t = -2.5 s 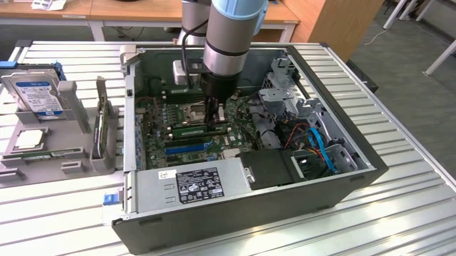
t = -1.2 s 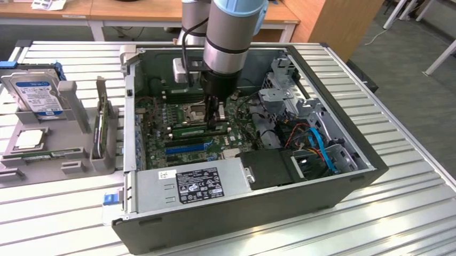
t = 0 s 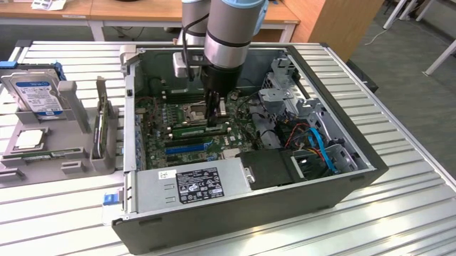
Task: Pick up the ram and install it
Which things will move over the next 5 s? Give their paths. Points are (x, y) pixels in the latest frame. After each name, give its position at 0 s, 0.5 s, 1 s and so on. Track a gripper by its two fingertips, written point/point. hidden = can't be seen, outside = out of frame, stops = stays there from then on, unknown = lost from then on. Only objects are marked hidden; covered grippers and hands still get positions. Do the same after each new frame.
black robot gripper: (212, 127)/(209, 119) (212, 125)/(210, 117) (212, 124)/(210, 116) (212, 123)/(210, 115) (213, 121)/(211, 113) (213, 120)/(211, 112) (213, 118)/(211, 110) (214, 116)/(212, 108) (214, 114)/(212, 106) (214, 112)/(212, 104) (214, 110)/(212, 102)

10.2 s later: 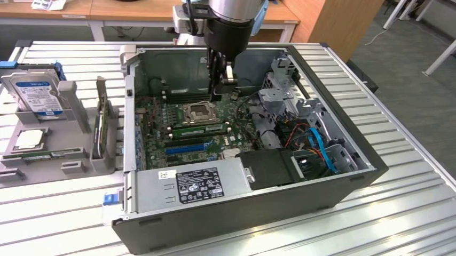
black robot gripper: (217, 101)/(214, 93) (216, 101)/(214, 93) (216, 100)/(214, 94) (215, 98)/(214, 95) (216, 98)/(215, 95) (216, 98)/(216, 95) (218, 98)/(217, 95) (220, 98)/(219, 95) (223, 98)/(222, 95) (225, 97)/(225, 95) (228, 97)/(227, 95)

